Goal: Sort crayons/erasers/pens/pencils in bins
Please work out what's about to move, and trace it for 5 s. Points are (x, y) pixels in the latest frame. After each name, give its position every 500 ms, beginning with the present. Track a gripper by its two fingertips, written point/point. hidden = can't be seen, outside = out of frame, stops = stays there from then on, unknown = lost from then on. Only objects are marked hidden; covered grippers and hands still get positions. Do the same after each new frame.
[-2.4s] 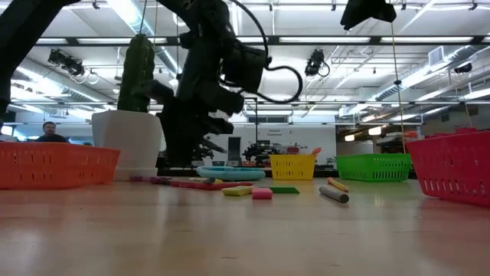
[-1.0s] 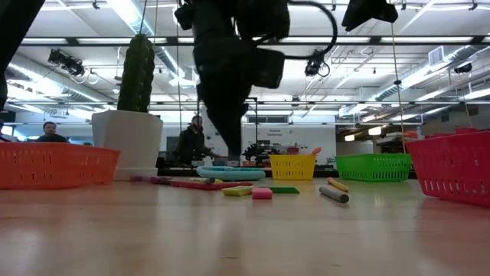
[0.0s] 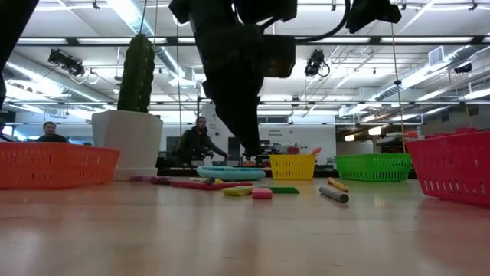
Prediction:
yellow eraser: (237, 191) (237, 191) (237, 191) (237, 191) (237, 191) (237, 191) (237, 191) (230, 191) (226, 191) stops
robot's left gripper: (254, 153)/(255, 150) (237, 165)/(242, 163) (237, 166)/(243, 162) (236, 186)/(243, 183) (236, 191)/(242, 189) (237, 191)/(244, 189) (235, 191)/(245, 189) (222, 202)/(244, 200) (224, 205)/(245, 203) (218, 208)/(232, 207) (217, 208)/(228, 208)

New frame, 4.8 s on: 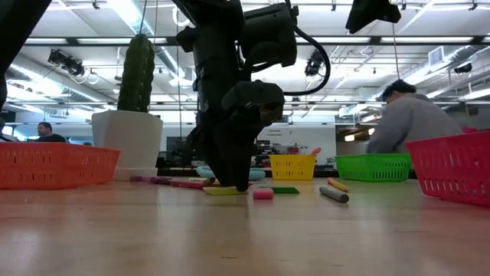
robot's left gripper: (217, 208)/(229, 208) (216, 209)/(224, 210) (223, 199)/(228, 198) (223, 185)/(228, 182) (223, 177)/(224, 177) (193, 191)/(208, 184) (192, 171)/(211, 163) (240, 162)/(264, 145) (194, 172)/(209, 170) (192, 181)/(209, 180) (200, 187)/(218, 188)
robot's right gripper: (347, 29)/(350, 33) (349, 30)/(352, 34) (353, 32)/(356, 36) (354, 32)/(357, 36) (354, 32)/(357, 36) (354, 32)/(357, 36) (354, 32)/(357, 36) (354, 32)/(357, 36) (370, 36)/(374, 40) stops

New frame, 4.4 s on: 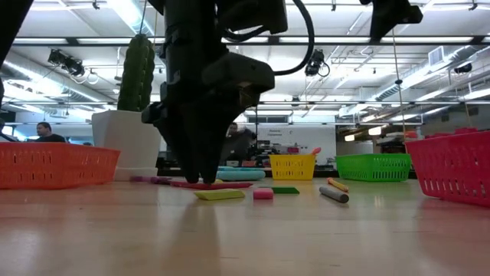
yellow eraser: (219, 195) (218, 195) (217, 195) (217, 195) (217, 194) (219, 178) (222, 159) (163, 146) (147, 118) (115, 102) (79, 116)
robot's left gripper: (193, 182)/(210, 181) (200, 184)/(217, 185) (205, 192)/(222, 193) (201, 200)/(218, 201) (204, 201)/(212, 202) (221, 184)/(232, 183) (228, 153)/(236, 151) (158, 144)/(160, 146) (135, 115)/(135, 118) (129, 91)/(128, 93) (71, 112)/(70, 113)

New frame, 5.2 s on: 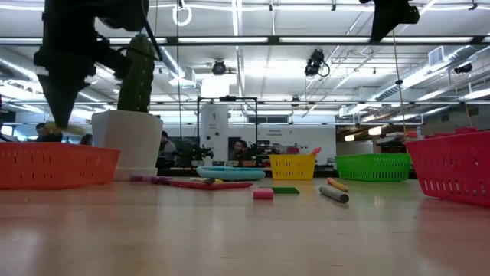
green eraser: (279, 190) (279, 190) (279, 190) (279, 190) (279, 190) (279, 190) (279, 190) (279, 190) (278, 189) (273, 186) (274, 176)
robot's left gripper: (64, 125)/(64, 126) (50, 150)/(50, 151) (54, 151)/(55, 151) (142, 95)/(142, 95) (209, 52)/(211, 48) (212, 43)/(215, 38) (155, 59)/(157, 57) (139, 37)/(141, 35) (126, 26)/(129, 23) stops
robot's right gripper: (373, 37)/(376, 41) (373, 37)/(376, 41) (374, 37)/(377, 41) (367, 32)/(370, 36) (367, 27)/(370, 32) (328, 13)/(329, 24) (293, 72)/(291, 81) (278, 132)/(273, 136) (284, 187)/(281, 185) (289, 196)/(286, 196) (287, 196)/(285, 195)

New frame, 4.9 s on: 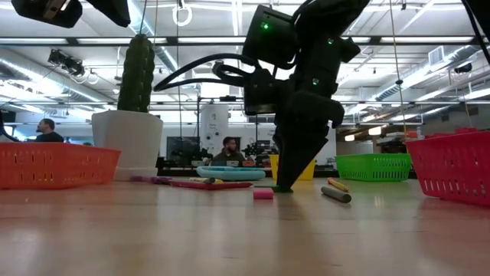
green eraser: (274, 189) (276, 125) (278, 62) (279, 25) hidden hidden hidden hidden hidden hidden hidden
robot's left gripper: (125, 26)/(126, 24) (125, 26)/(127, 23) (179, 16)/(181, 11) outside outside outside outside outside outside outside outside
robot's right gripper: (288, 196)/(286, 195) (275, 166)/(274, 167) (269, 74)/(269, 81) outside/(283, 7) outside outside outside outside outside outside outside

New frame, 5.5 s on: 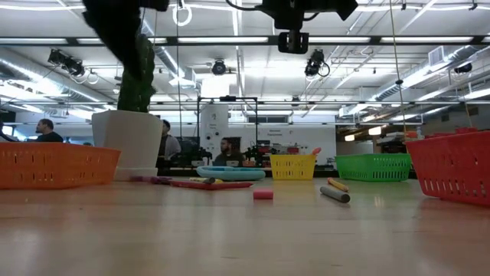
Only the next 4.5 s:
robot's left gripper: (143, 79)/(143, 78) (86, 102)/(87, 102) (39, 131)/(40, 131) (68, 145)/(70, 145) (90, 150)/(92, 150) (86, 166)/(88, 166) (81, 173)/(84, 173) (71, 171)/(79, 173) (68, 166)/(77, 167) (84, 138)/(95, 134)
robot's right gripper: outside/(256, 5) outside/(255, 10) outside/(255, 17) outside/(254, 19) outside/(255, 19) outside/(256, 25) (254, 0)/(257, 26) (254, 0)/(257, 26) (254, 0)/(257, 26) (253, 13)/(256, 37)

